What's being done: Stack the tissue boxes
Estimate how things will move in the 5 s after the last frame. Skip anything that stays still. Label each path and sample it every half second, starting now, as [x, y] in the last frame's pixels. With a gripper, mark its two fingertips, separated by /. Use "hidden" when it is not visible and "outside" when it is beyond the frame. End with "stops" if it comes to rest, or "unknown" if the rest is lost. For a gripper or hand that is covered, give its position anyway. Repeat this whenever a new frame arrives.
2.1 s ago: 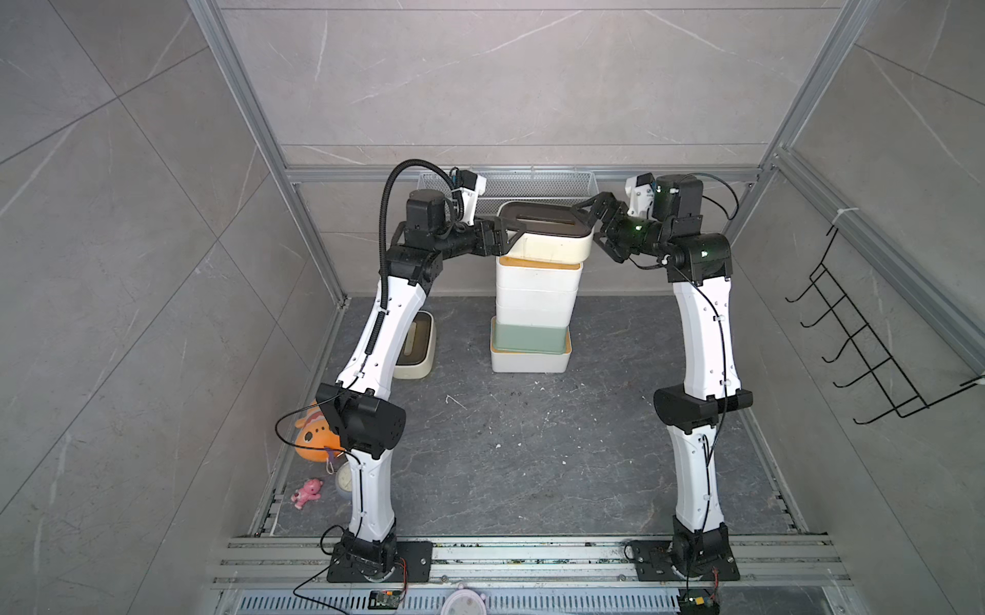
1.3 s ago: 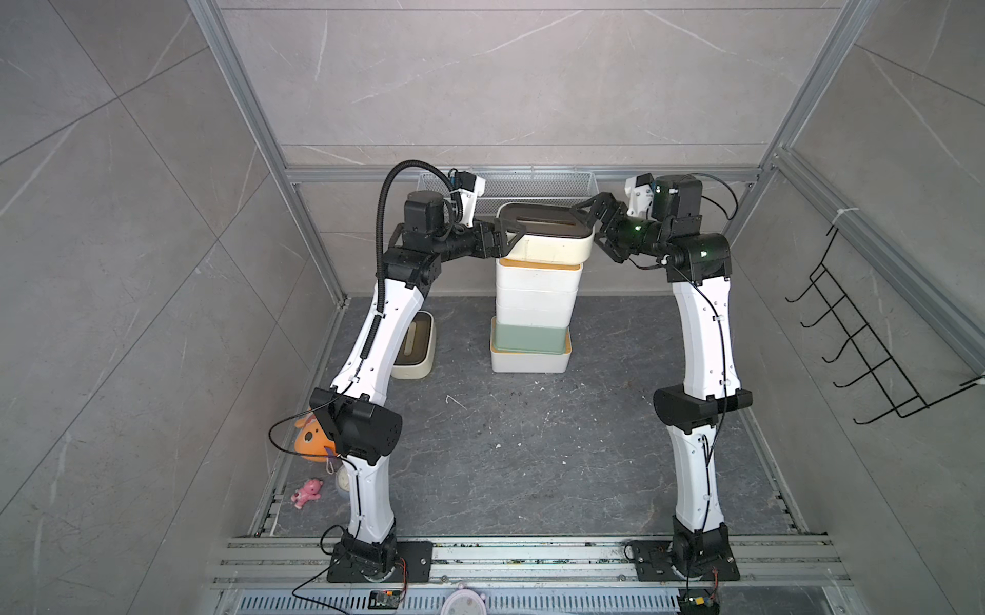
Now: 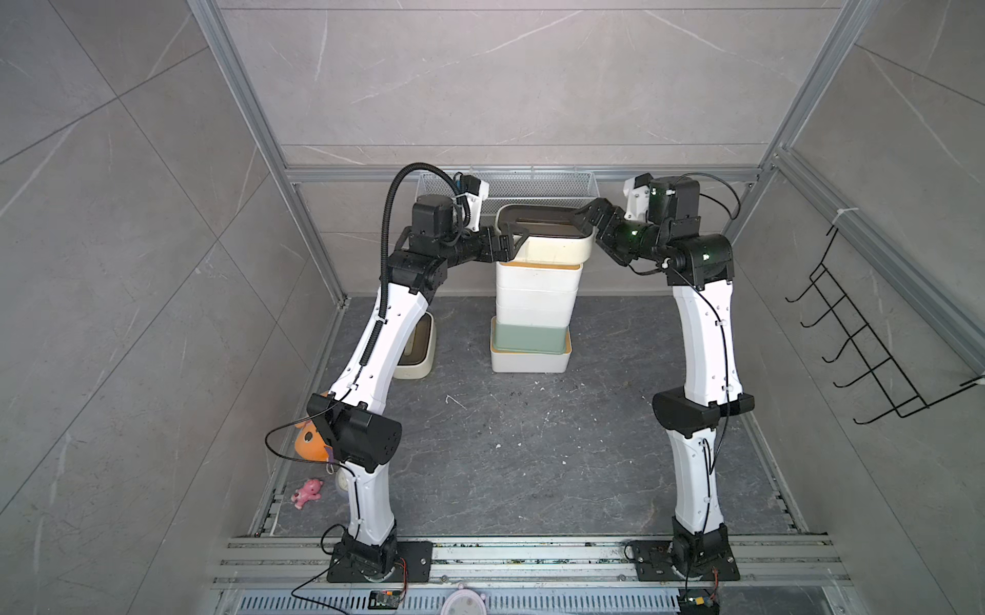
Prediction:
cream tissue box with brown lid: [413, 344] [413, 344] [413, 344] [413, 344] [413, 344] [413, 344] [413, 346] [414, 349] [420, 364] [446, 401] [491, 427]
robot's left gripper: [494, 232]/[528, 233] [484, 227]/[519, 228] [468, 248]/[504, 247] [436, 282]/[475, 277] [405, 320]/[443, 310] [410, 332]/[439, 326] [411, 334]/[439, 330] [415, 343]/[437, 340] [422, 358]/[440, 355] [444, 399]/[464, 399] [496, 428]/[513, 439]
robot's right gripper: [571, 216]/[598, 239] [599, 204]/[634, 220] [625, 204]/[667, 211] [646, 233]/[692, 232] [638, 307]/[678, 305] [631, 375]/[664, 371] [628, 396]/[660, 393] [625, 401]/[656, 399] [620, 400]/[650, 399] [613, 398]/[641, 400] [610, 394]/[638, 402]

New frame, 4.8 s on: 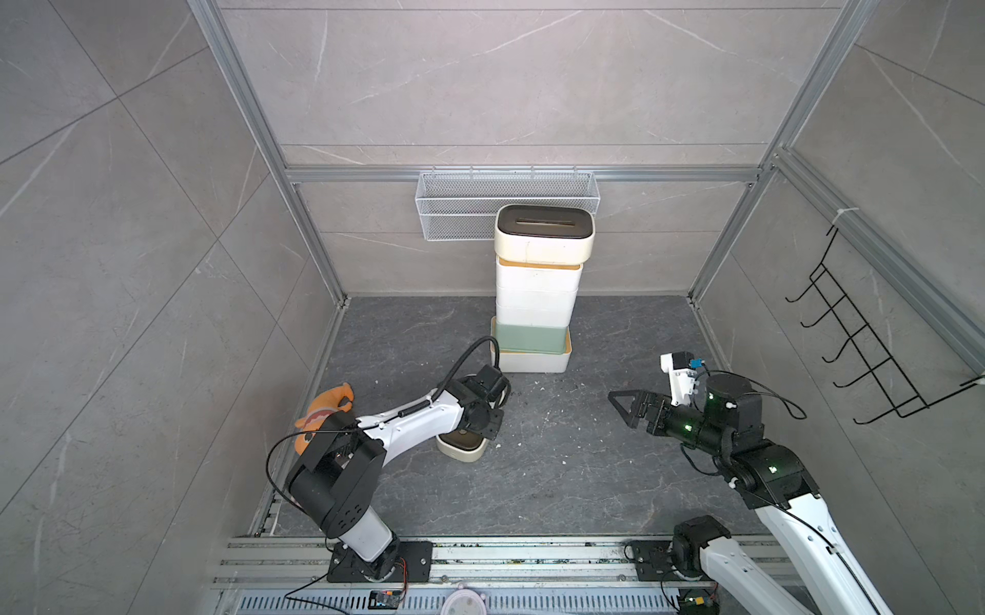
cream tissue box with brown lid: [471, 426] [522, 429] [527, 428] [532, 427] [551, 435] [559, 438] [562, 435] stops
robot's left gripper: [474, 420]/[493, 427] [523, 430]/[537, 445] [528, 434]/[541, 451] [529, 433]/[542, 450] [543, 444]/[552, 466] [549, 447]/[556, 471] [552, 443]/[558, 468] [554, 443]/[560, 468] [554, 444]/[559, 468] [555, 444]/[560, 468] [558, 436]/[566, 465]
robot's right gripper: [609, 395]/[637, 400] [609, 395]/[637, 405] [607, 398]/[636, 409] [599, 393]/[626, 406] [585, 393]/[605, 402] [581, 402]/[600, 410] [577, 413]/[596, 421] [573, 418]/[592, 425] stops

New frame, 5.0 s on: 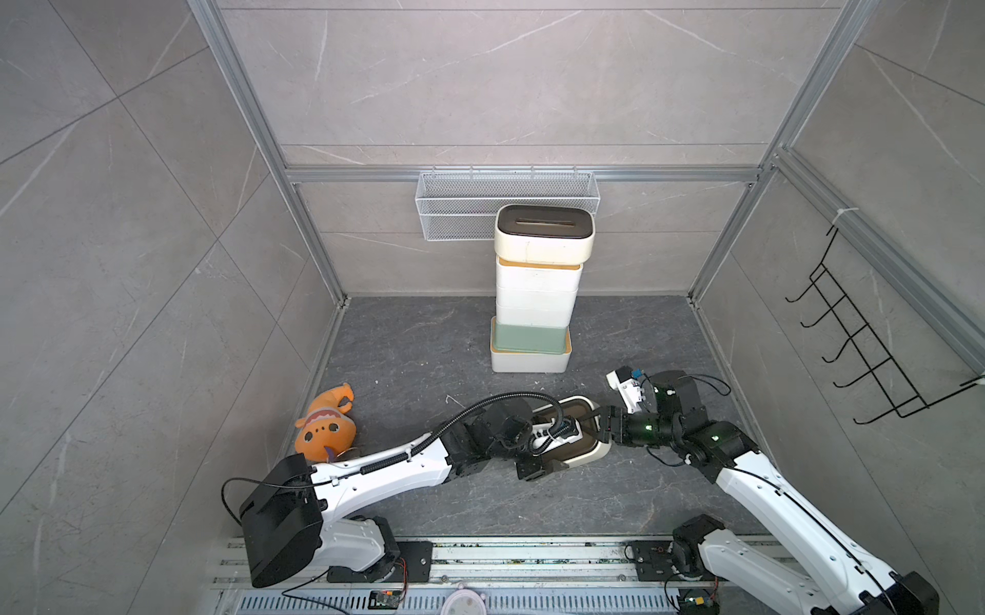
cream tissue box with brown lid: [568, 435] [569, 418] [571, 402] [560, 306] [557, 203] [560, 184] [550, 196] [546, 200] [549, 200] stops
robot's left gripper: [558, 436]/[566, 465] [558, 404]/[577, 450] [495, 358]/[535, 394] [449, 388]/[491, 417] [452, 390]/[493, 420] stops
robot's right gripper: [576, 423]/[593, 427] [577, 423]/[595, 426] [588, 402]/[607, 406] [593, 305]/[606, 316] [583, 180]/[593, 201] [592, 173]/[600, 199] [578, 186]/[585, 212] [576, 186]/[582, 215] [578, 182]/[584, 217] stops

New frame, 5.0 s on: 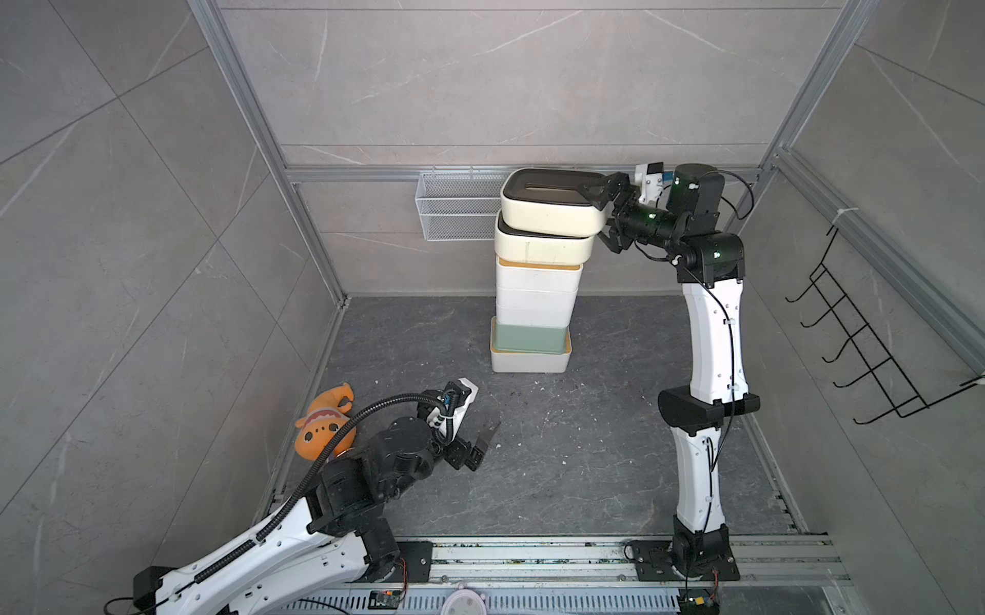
robot's left gripper: [458, 392]/[498, 423] [459, 392]/[499, 423] [460, 392]/[499, 423] [460, 392]/[500, 423] [460, 392]/[500, 423] [461, 392]/[501, 423] [462, 392]/[502, 423] [463, 392]/[502, 423] [464, 392]/[503, 423] [470, 367]/[513, 394] [454, 286]/[500, 296]
robot's right gripper: [578, 188]/[590, 222] [579, 193]/[594, 225] [580, 199]/[597, 230] [581, 201]/[600, 231] [582, 198]/[599, 228] [585, 197]/[603, 227] [590, 194]/[609, 225] [609, 191]/[633, 218] [633, 193]/[670, 206] [581, 239]/[627, 228] [579, 237]/[632, 230]

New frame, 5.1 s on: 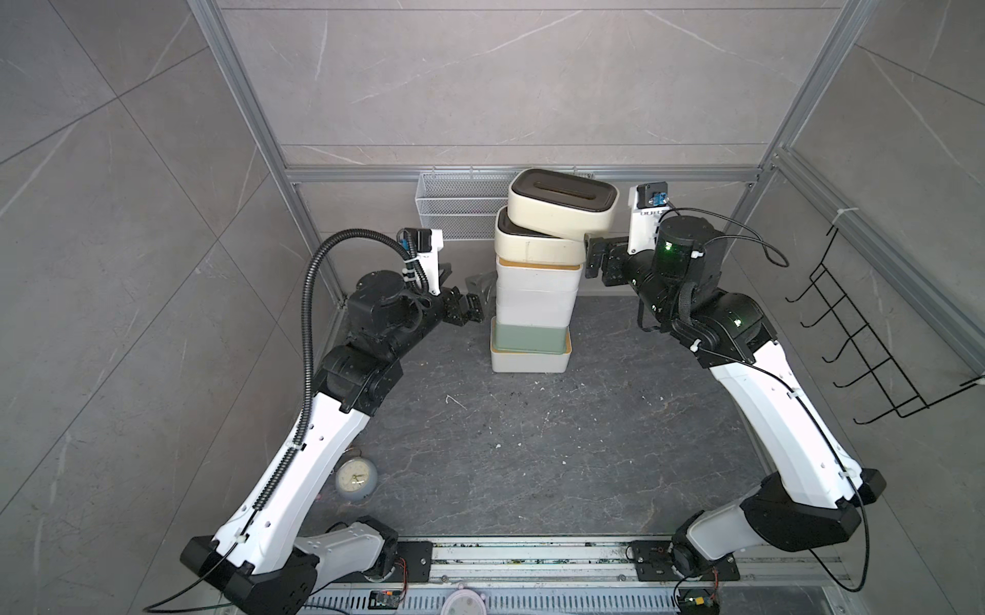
robot's left gripper: [454, 267]/[497, 275] [464, 238]/[504, 245] [469, 219]/[503, 224] [483, 193]/[511, 199] [493, 194]/[517, 198] [495, 190]/[517, 192] [499, 187]/[520, 190] [507, 191]/[527, 195] [505, 196]/[525, 199] stops
robot's right gripper: [587, 236]/[642, 230] [641, 209]/[691, 216] [652, 202]/[684, 218] [616, 204]/[635, 217] [602, 210]/[619, 219] [598, 212]/[614, 220] [595, 208]/[611, 216] [592, 206]/[608, 214] [589, 205]/[606, 212] stops

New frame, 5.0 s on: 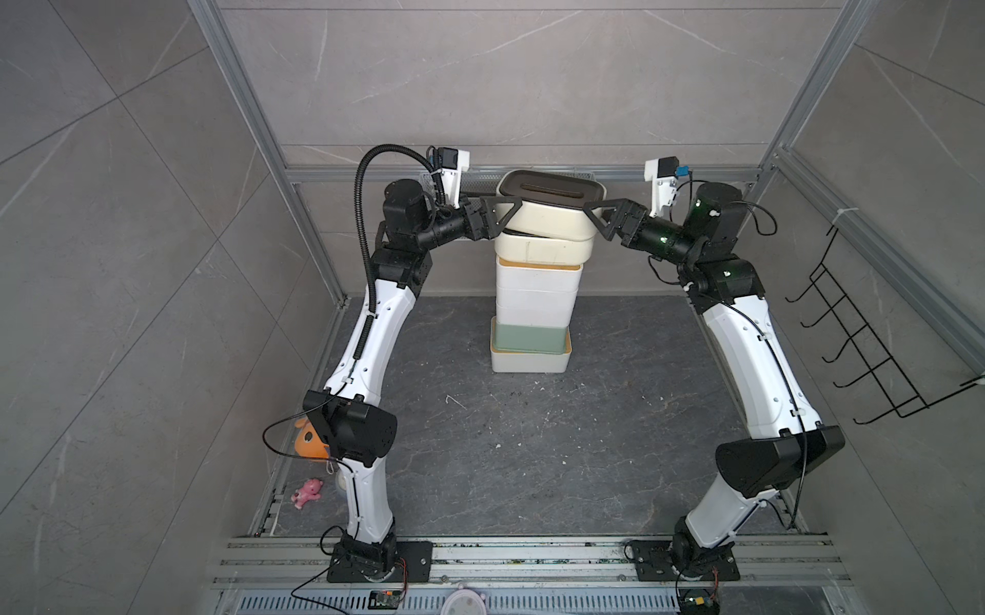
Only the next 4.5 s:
robot's left gripper: [500, 198]/[524, 202] [499, 198]/[524, 204] [499, 198]/[525, 204] [497, 199]/[525, 203] [485, 187]/[514, 188] [471, 219]/[501, 218] [454, 289]/[485, 289] [407, 381]/[446, 373] [363, 390]/[404, 381] [364, 399]/[403, 392]
robot's right gripper: [583, 207]/[602, 214] [581, 203]/[600, 210] [579, 203]/[600, 210] [577, 208]/[600, 215] [593, 208]/[621, 212] [622, 226]/[659, 228] [638, 289]/[679, 294] [640, 359]/[681, 368] [649, 380]/[692, 389] [655, 386]/[697, 399]

